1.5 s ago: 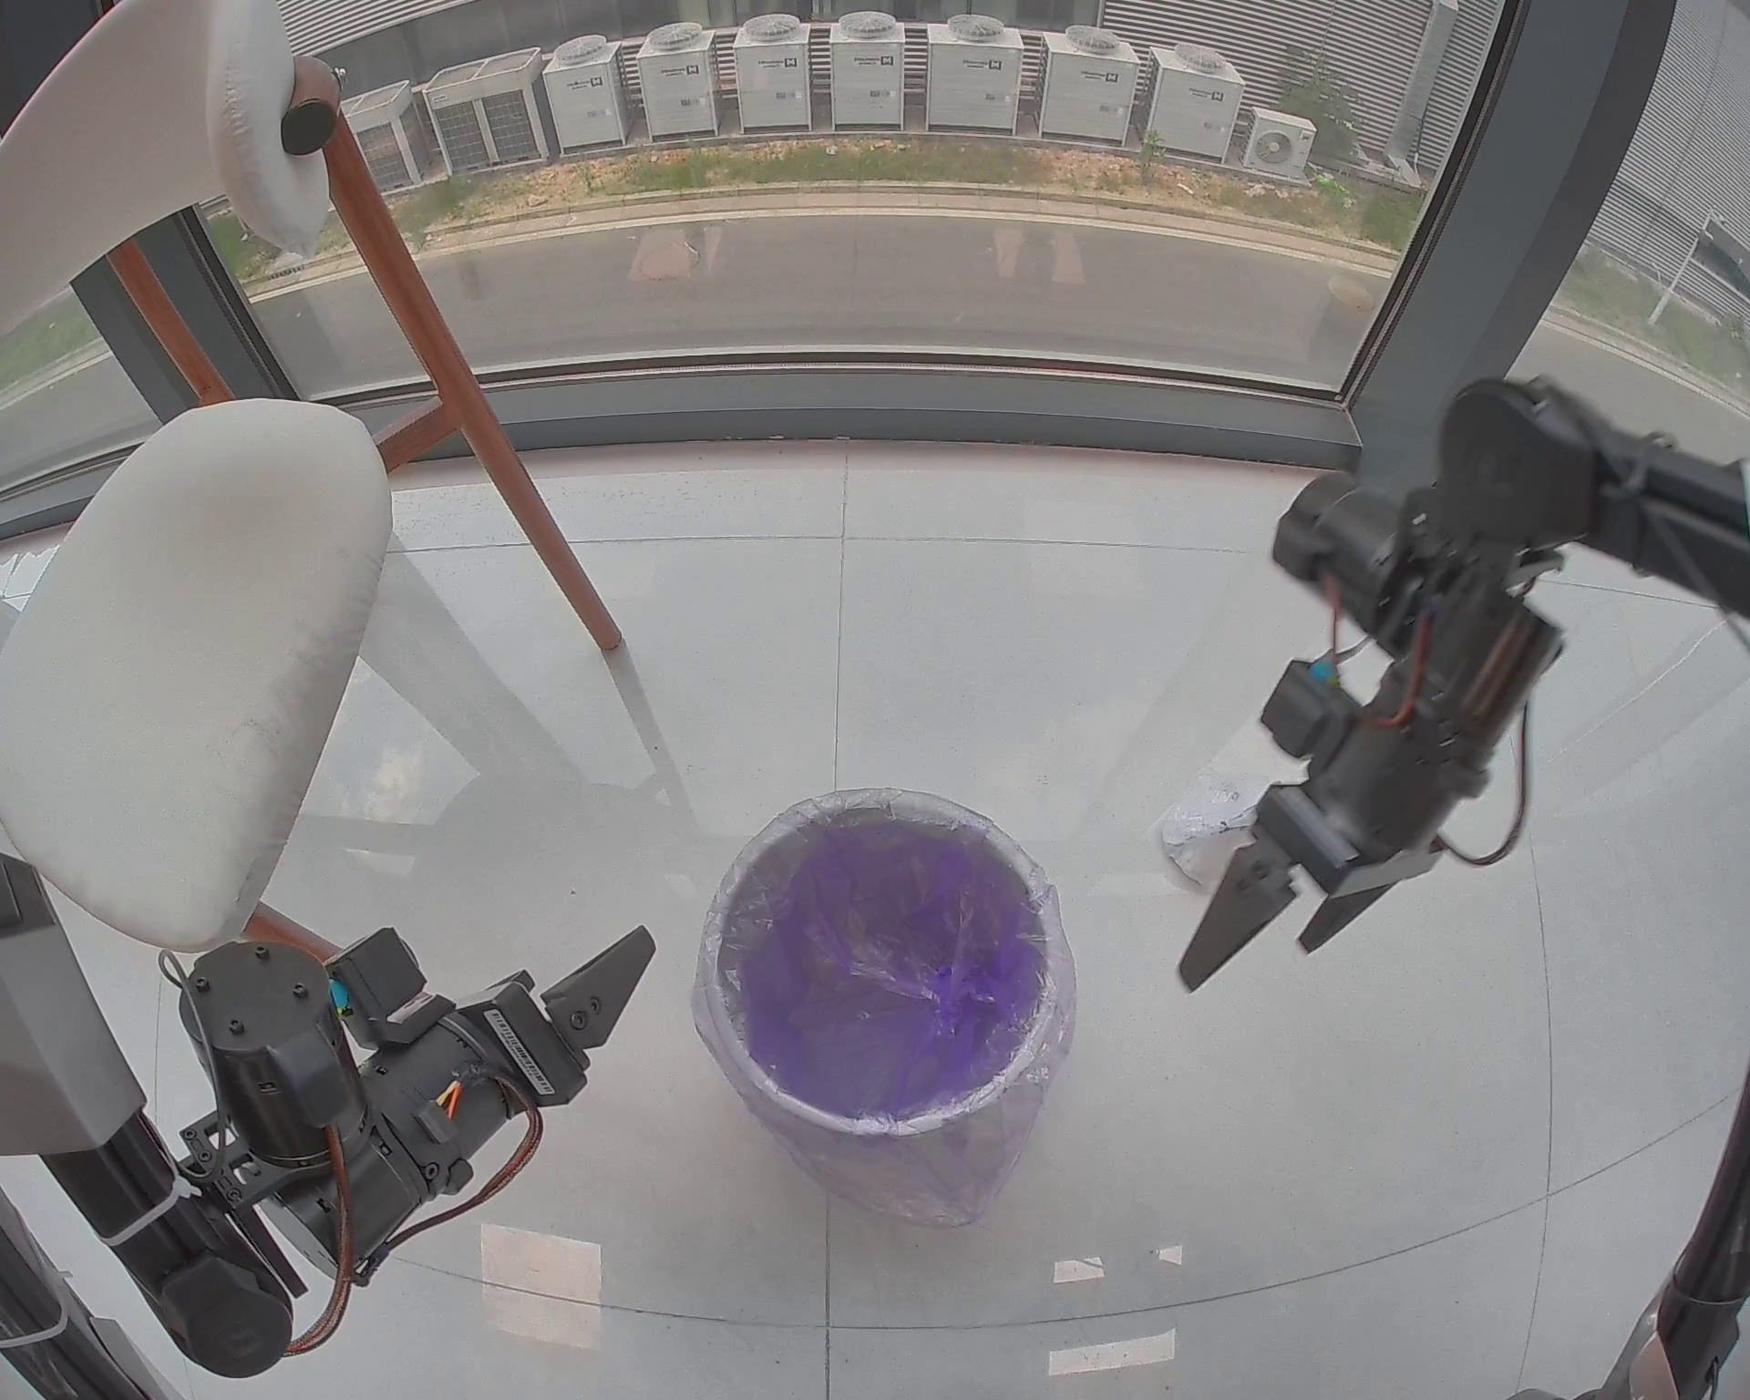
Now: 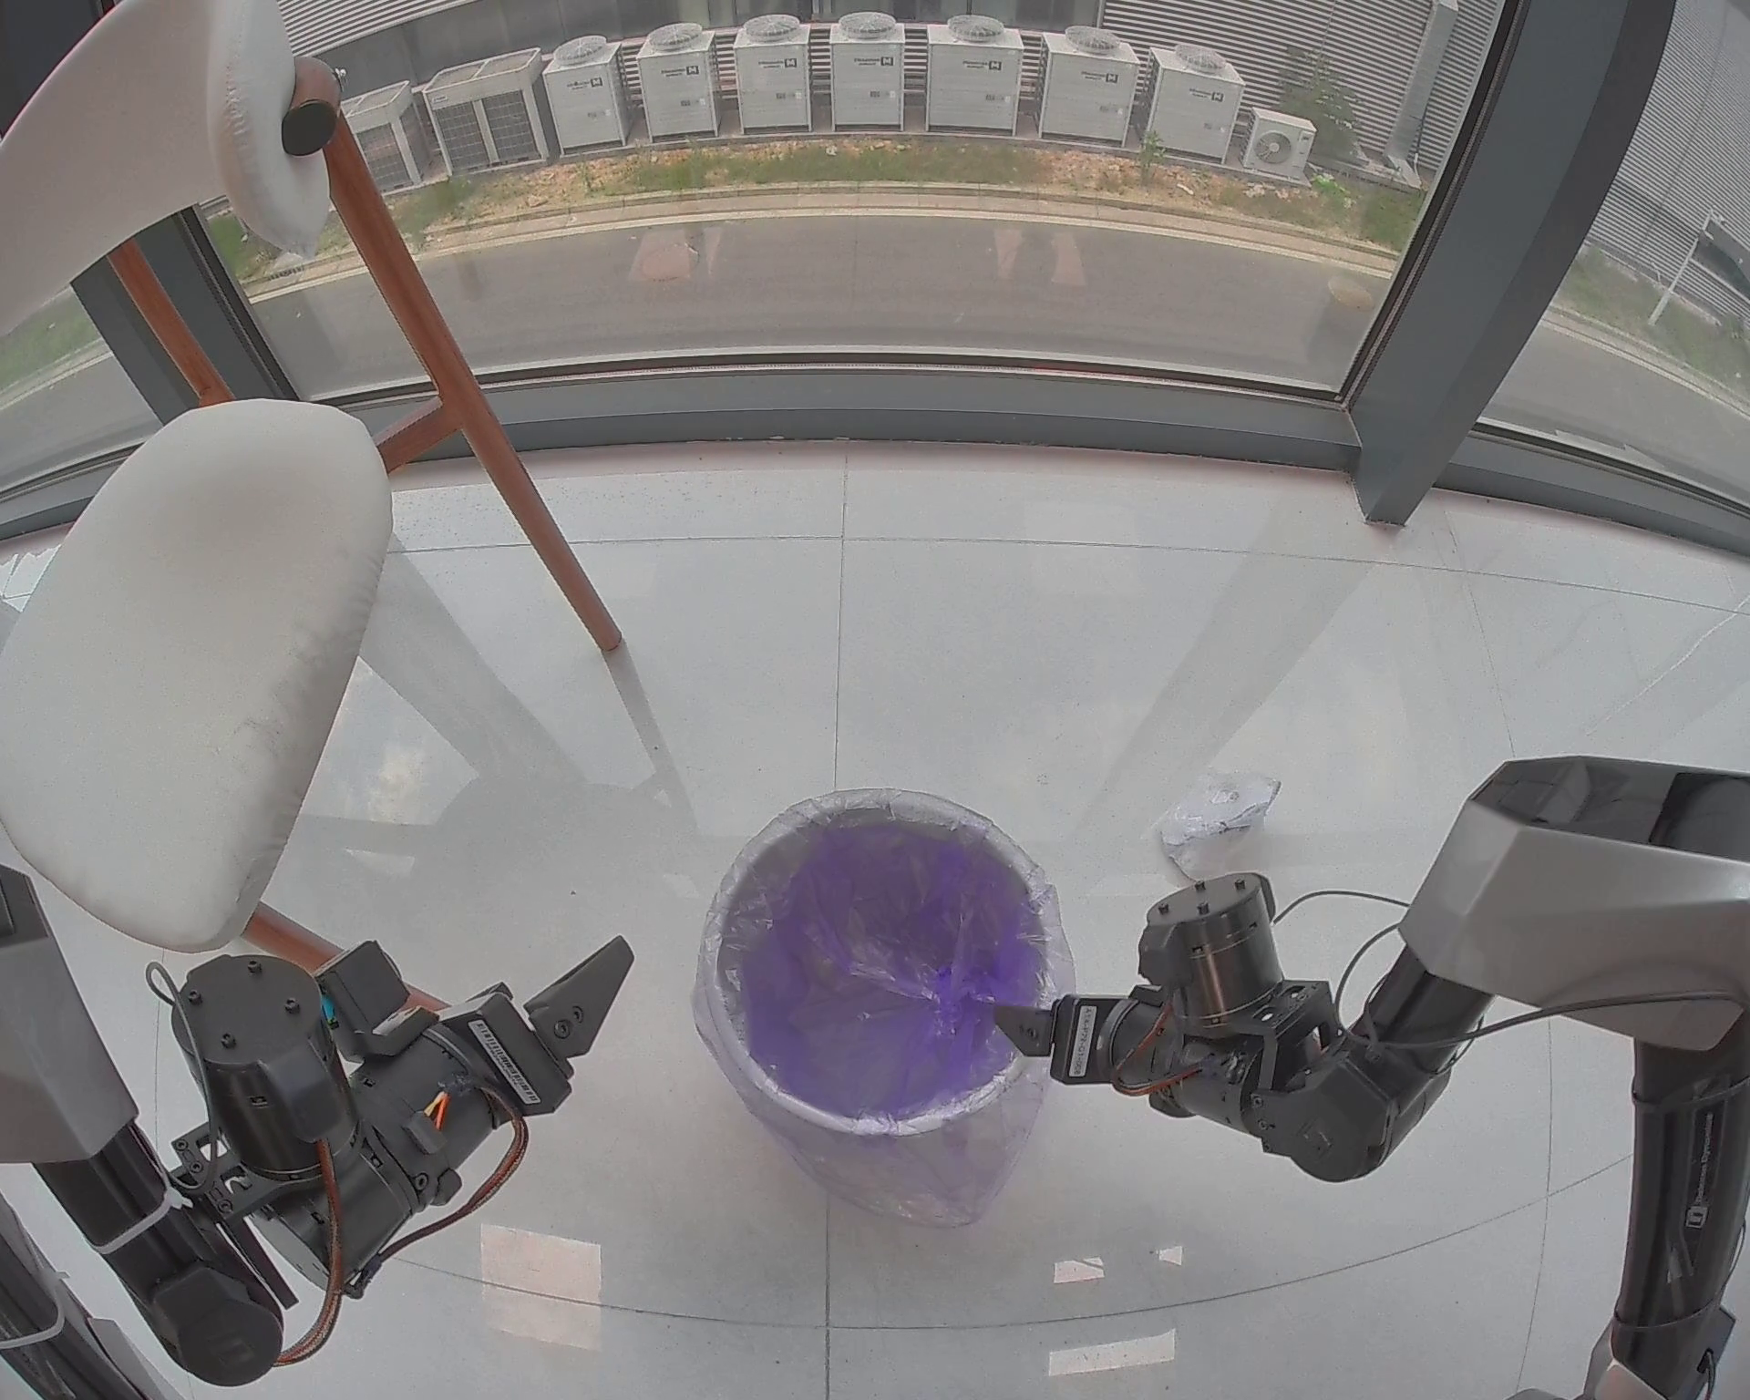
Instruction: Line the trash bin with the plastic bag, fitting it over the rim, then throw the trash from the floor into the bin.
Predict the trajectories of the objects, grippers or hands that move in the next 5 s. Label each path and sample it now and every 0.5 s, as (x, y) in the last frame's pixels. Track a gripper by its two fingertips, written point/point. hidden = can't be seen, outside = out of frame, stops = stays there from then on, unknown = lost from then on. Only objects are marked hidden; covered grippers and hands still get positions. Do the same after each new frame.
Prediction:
round trash bin: (883, 973) (895, 927) (907, 880) (919, 834) (928, 763) (944, 783) (934, 775) (932, 774) (904, 770) (831, 760) (908, 757)
purple plastic bag: (886, 998) (901, 945) (917, 892) (932, 839) (942, 783) (944, 804) (934, 802) (932, 801) (903, 791) (828, 766) (910, 762)
robot's left gripper: (505, 991)/(620, 952) (504, 991)/(619, 952) (505, 991)/(620, 953) (508, 994)/(623, 956) (513, 999)/(629, 963) (537, 954)/(647, 913) (526, 942)/(633, 900) (512, 943)/(614, 895) stops
robot's right gripper: (1009, 1015)/(1131, 1016) (1041, 1011)/(1058, 1011) (1042, 865)/(1057, 862) (1034, 751)/(1047, 746) (1020, 723)/(1089, 696) (1042, 558)/(1142, 543) (1097, 797)/(1203, 807) (986, 874)/(1092, 943) (929, 862)/(1033, 935) (963, 847)/(978, 855) (1039, 747)/(1055, 748)

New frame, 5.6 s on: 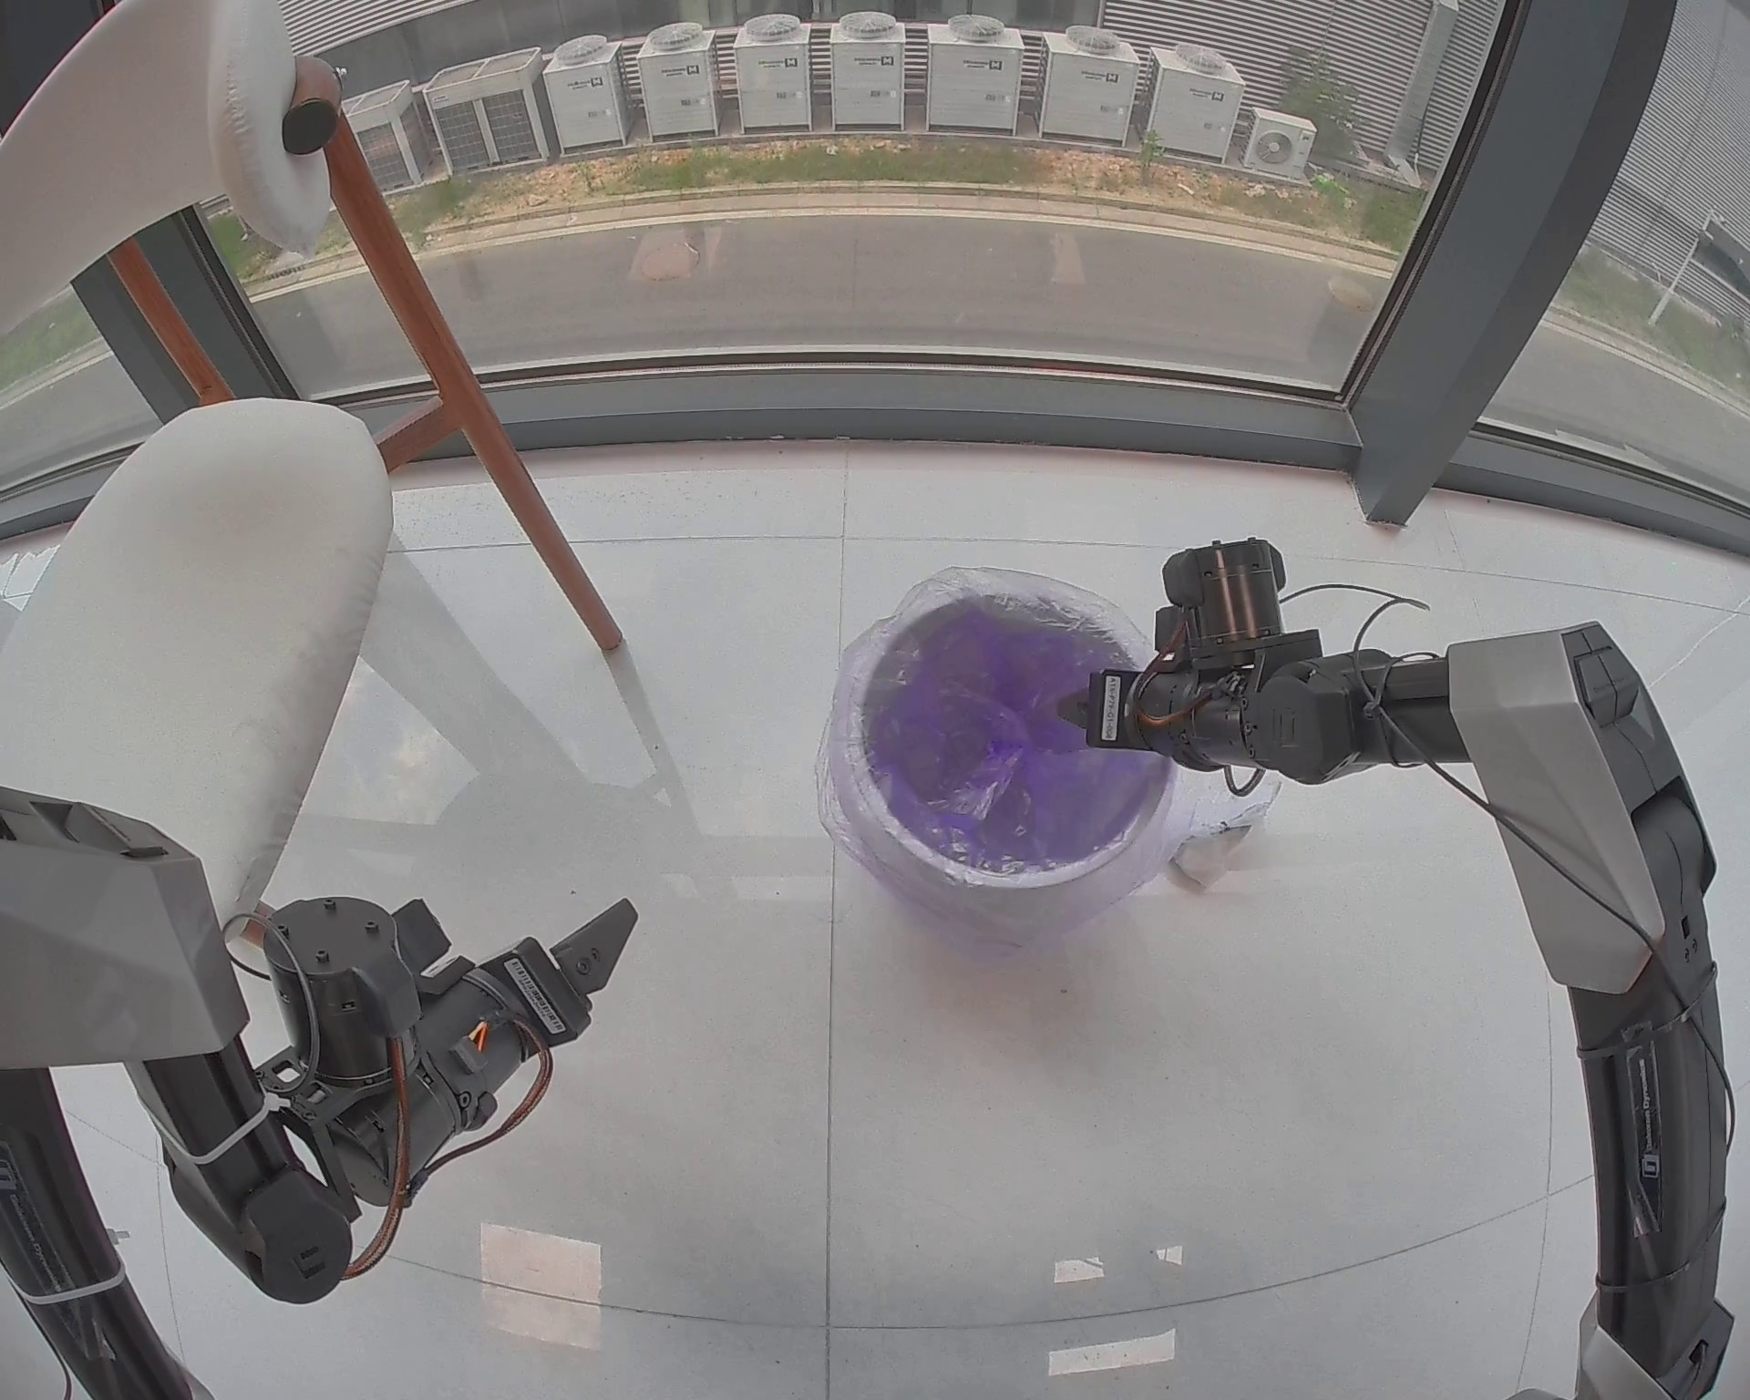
round trash bin: (1012, 752) (1057, 743) (1075, 742) (1088, 743) (1088, 741) (1088, 741) (1090, 759) (1094, 790) (1097, 818) stops
purple plastic bag: (1009, 755) (1060, 746) (1075, 743) (1081, 745) (1083, 744) (1083, 744) (1084, 761) (1087, 791) (1088, 818) stops
crumpled white paper: (1217, 829) (1217, 829) (1217, 829) (1217, 829) (1217, 829) (1217, 829) (1220, 842) (1226, 865) (1230, 886) stops
robot's left gripper: (521, 960)/(625, 912) (545, 954)/(648, 909) (595, 951)/(698, 914) (632, 952)/(737, 919) (691, 928)/(795, 895) (737, 941)/(839, 904) (756, 927)/(861, 887) (763, 928)/(868, 895) (774, 965)/(884, 936) (830, 950)/(935, 923) (893, 932)/(905, 930)
robot's right gripper: (1071, 712)/(1150, 717) (1093, 699)/(1201, 710) (1120, 696)/(1225, 691) (1145, 711)/(1247, 698) (1169, 635)/(1272, 632) (1248, 530)/(1347, 560) (1284, 548)/(1383, 582) (1292, 550)/(1390, 584) (1290, 563)/(1389, 596) stops

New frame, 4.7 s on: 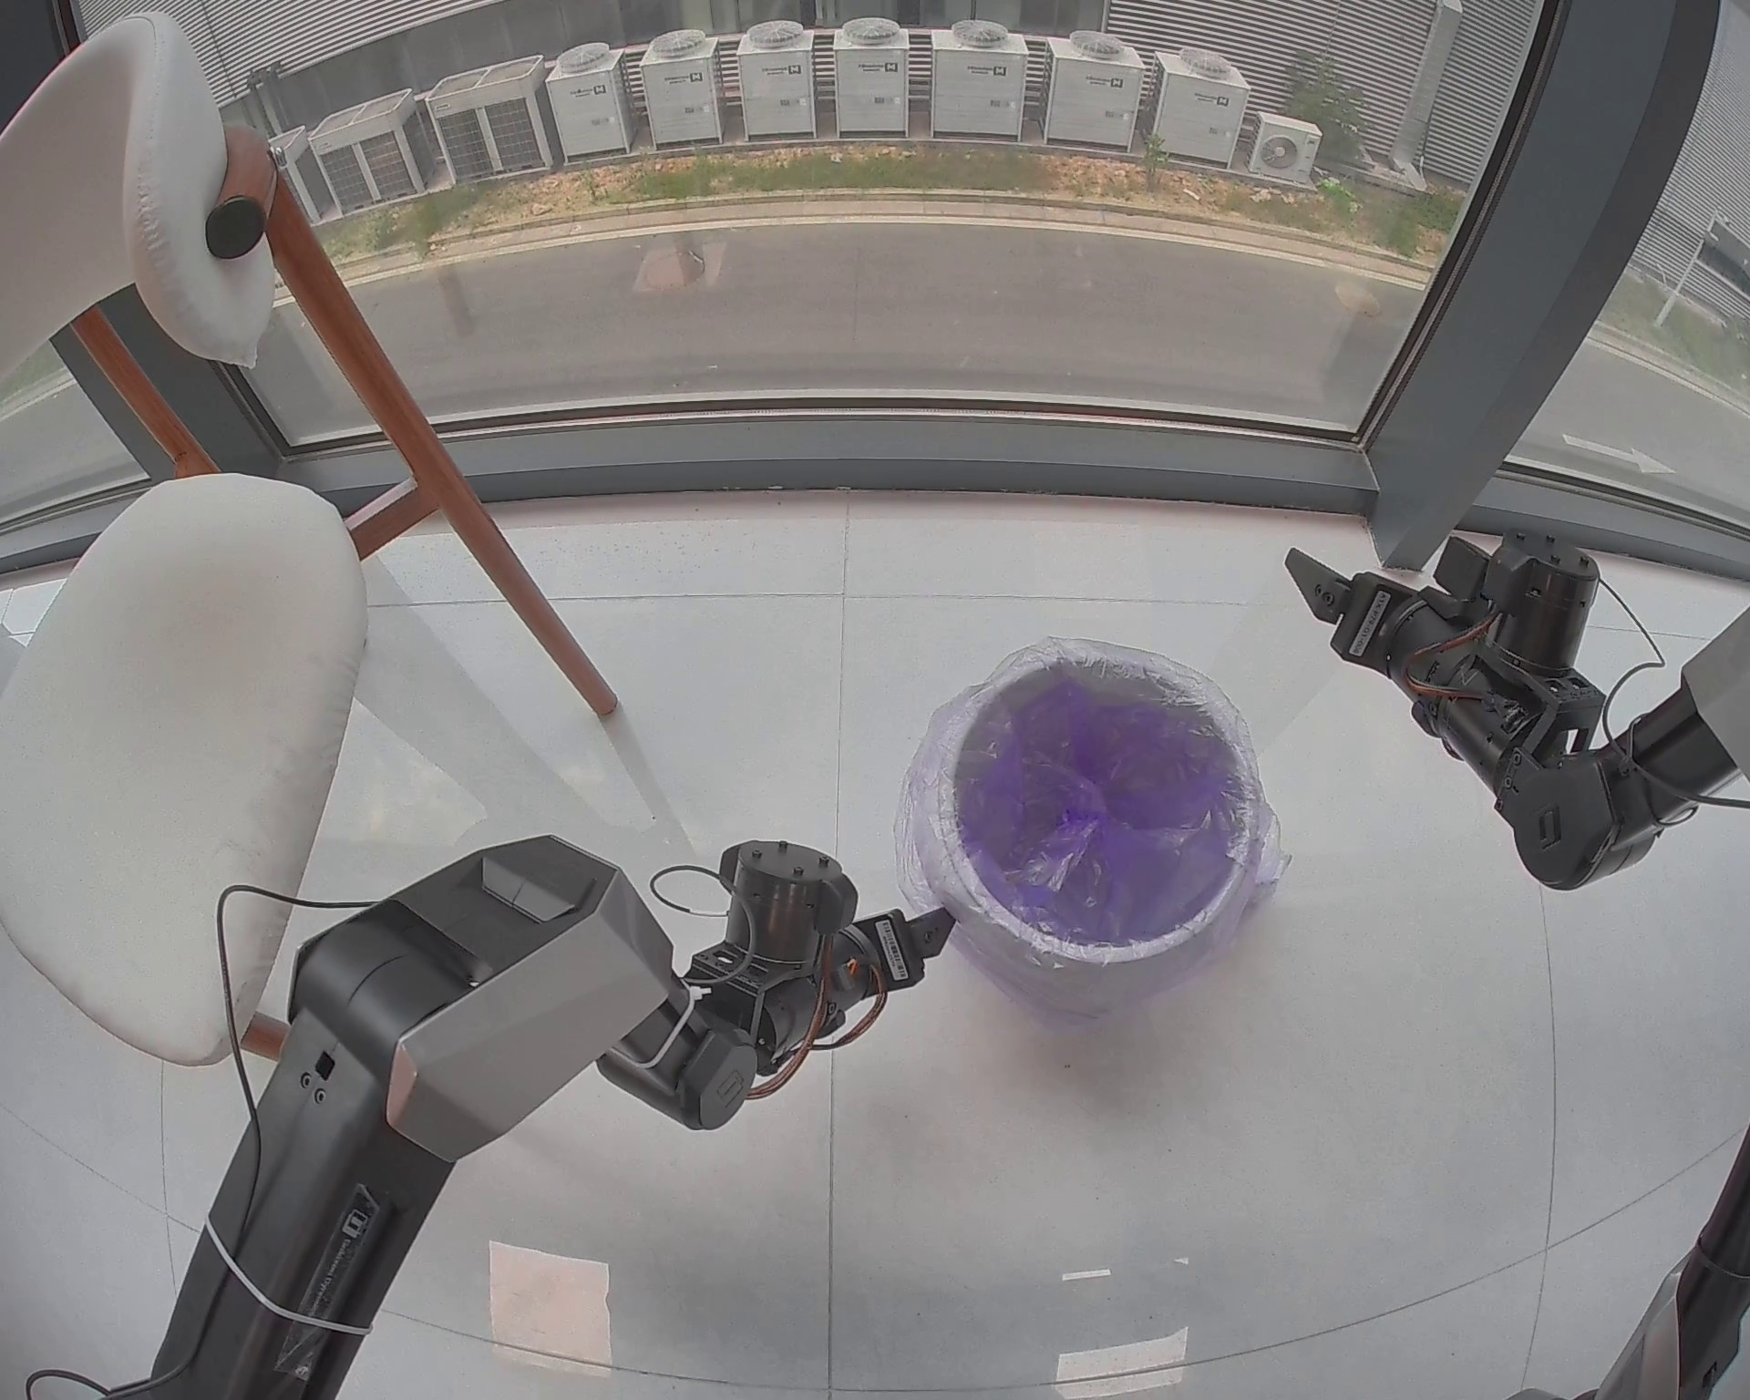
crumpled white paper: (1230, 891) (1230, 891) (1230, 891) (1230, 891) (1230, 892) (1229, 893) (1228, 894) (1306, 801) (1377, 694) (1316, 555) (1182, 658)
robot's left gripper: (843, 940)/(944, 913) (895, 934)/(900, 933) (894, 927)/(901, 925) (822, 953)/(926, 917) (725, 946)/(843, 900) (557, 796)/(656, 715) (497, 785)/(590, 696) (503, 799)/(599, 715) (491, 811)/(597, 744) (474, 825)/(580, 766) (453, 824)/(560, 762)
robot's right gripper: (1296, 566)/(1393, 601) (1295, 572)/(1393, 608) (1298, 586)/(1396, 621) (1345, 620)/(1436, 657) (1372, 716)/(1454, 753) (1306, 813)/(1387, 841) (1223, 915)/(1307, 934) (1302, 905)/(1310, 907) (1406, 688)/(1413, 692) (1344, 526)/(1352, 528) (1125, 712)/(1134, 708)

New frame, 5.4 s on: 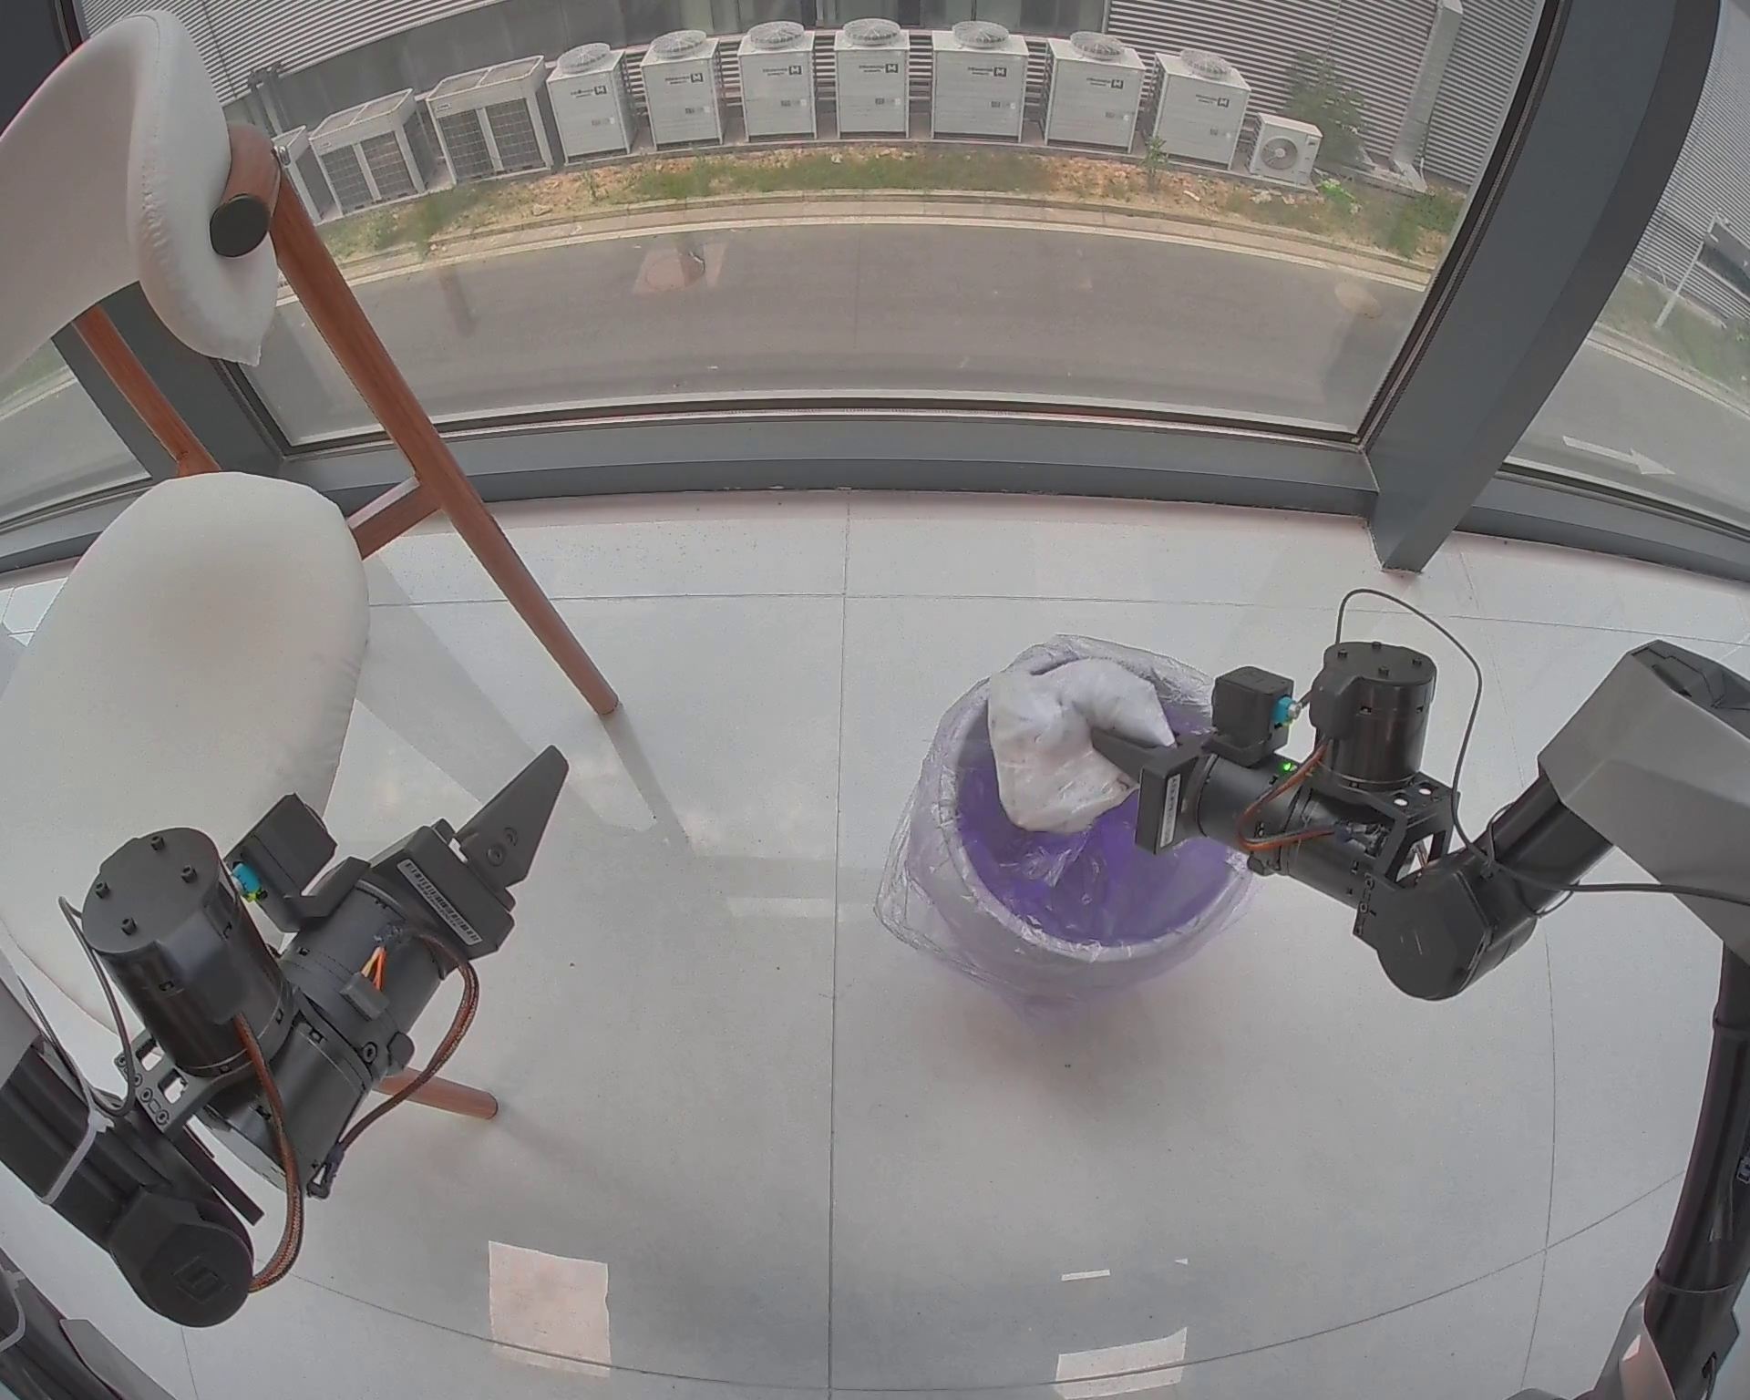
crumpled white paper: (1075, 741) (1103, 733) (1099, 760) (1091, 781) (1066, 842) stops
robot's left gripper: (447, 827)/(554, 763) (450, 834)/(559, 772) (447, 835)/(556, 773) (437, 828)/(550, 772) (312, 742)/(412, 673) (164, 768)/(252, 710) (31, 867)/(115, 826) (81, 1151)/(193, 1181) (51, 1173)/(162, 1195) (130, 1182)/(261, 1272) (98, 1167)/(241, 1270)
robot's right gripper: (1107, 740)/(1117, 737) (1135, 752)/(1144, 749) (1123, 761)/(1133, 758) (1113, 766)/(1143, 756) (1138, 719)/(1239, 690) (1397, 688)/(1495, 670) (1629, 800)/(1705, 777) (1667, 1103)/outside (1665, 1152)/outside stops

